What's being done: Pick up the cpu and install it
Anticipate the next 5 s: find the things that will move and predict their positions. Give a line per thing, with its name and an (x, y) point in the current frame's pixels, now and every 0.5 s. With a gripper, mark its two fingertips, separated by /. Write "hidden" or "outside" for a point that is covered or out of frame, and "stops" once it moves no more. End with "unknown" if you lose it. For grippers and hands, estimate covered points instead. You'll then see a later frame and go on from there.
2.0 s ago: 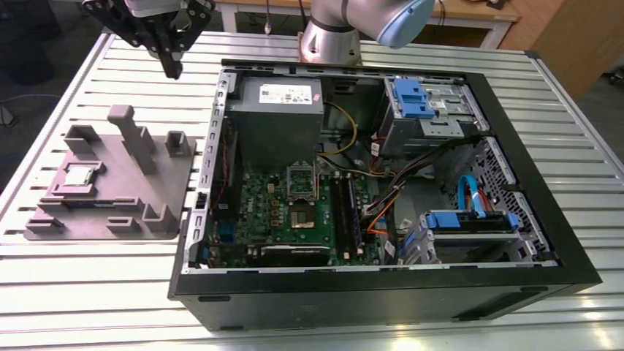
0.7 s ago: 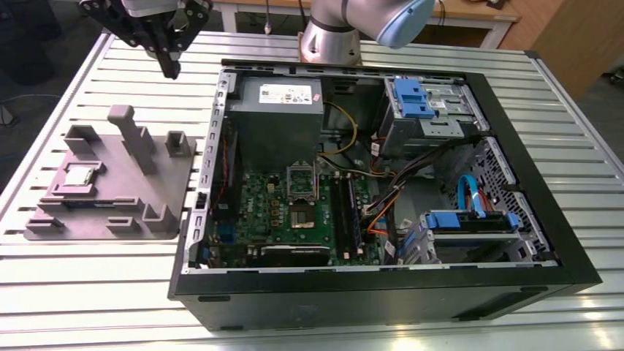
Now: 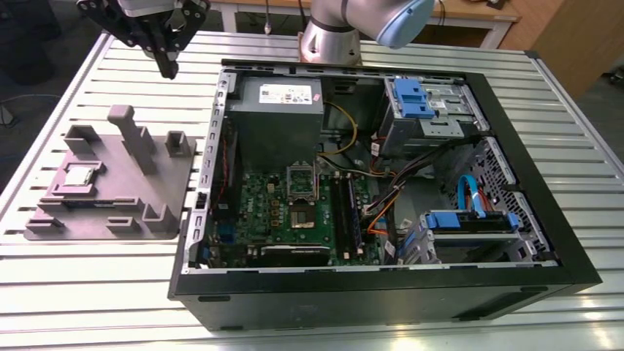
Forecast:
gripper: (172, 82)/(172, 82) (172, 82)/(172, 82) (168, 82)/(168, 82) (163, 82)/(163, 82) (156, 82)/(156, 82) (154, 82)/(154, 82) (154, 82)/(154, 82) (153, 82)/(153, 82) stops

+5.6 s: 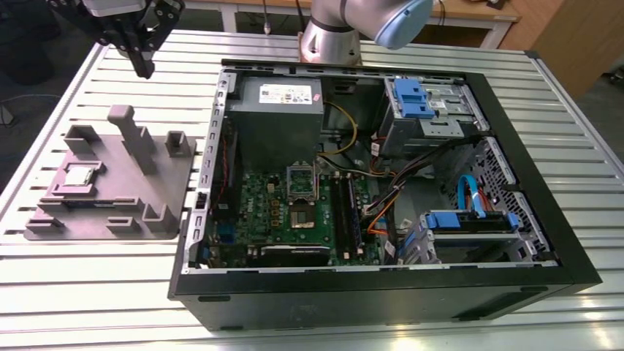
gripper: (148, 82)/(148, 82) (147, 82)/(147, 82) (146, 82)/(146, 82) (146, 82)/(146, 82) (144, 82)/(144, 82) (144, 82)/(144, 82) (141, 82)/(141, 82) (137, 81)/(136, 81) (133, 82)/(133, 82) stops

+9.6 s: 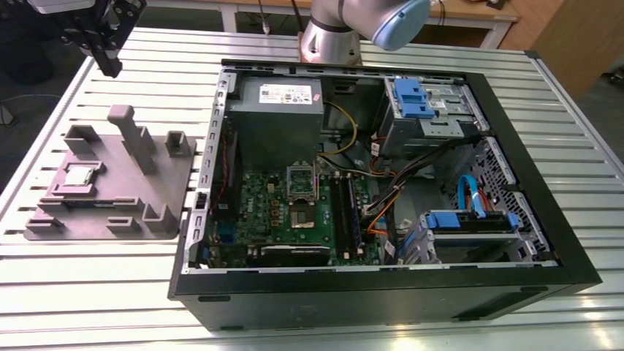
gripper: (116, 81)/(115, 81) (116, 81)/(115, 81) (112, 81)/(112, 81) (107, 81)/(107, 81) (105, 81)/(105, 81) (103, 81)/(103, 81) (102, 81)/(102, 81) (101, 81)/(101, 81) (100, 81)/(100, 81) (98, 82)/(98, 82) (95, 82)/(94, 82)

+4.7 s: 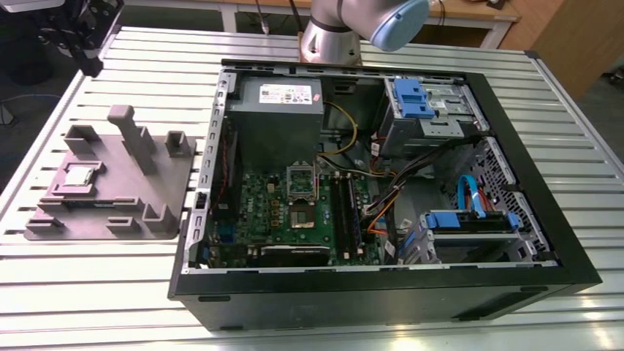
gripper: (97, 82)/(97, 82) (93, 82)/(92, 82) (88, 82)/(88, 82) (86, 82)/(86, 82) (85, 82)/(84, 82) (83, 83)/(83, 83) (82, 83)/(82, 83) (81, 83)/(80, 83) (77, 83)/(77, 83) (72, 83)/(72, 83) (66, 83)/(66, 83)

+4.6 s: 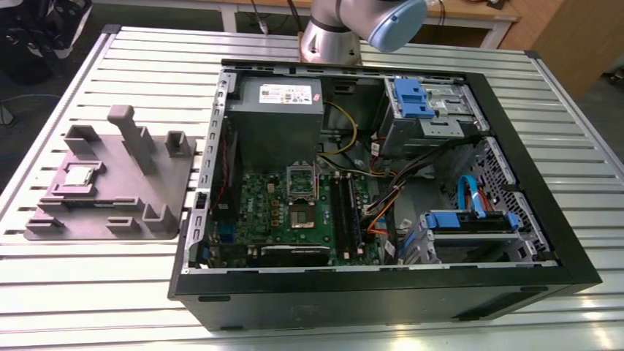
gripper: (71, 83)/(71, 83) (66, 83)/(65, 83) (62, 83)/(62, 83) (59, 83)/(59, 83) (55, 83)/(55, 83) (52, 83)/(52, 83) (49, 83)/(49, 83) (46, 83)/(46, 83) (44, 83)/(44, 83) stops

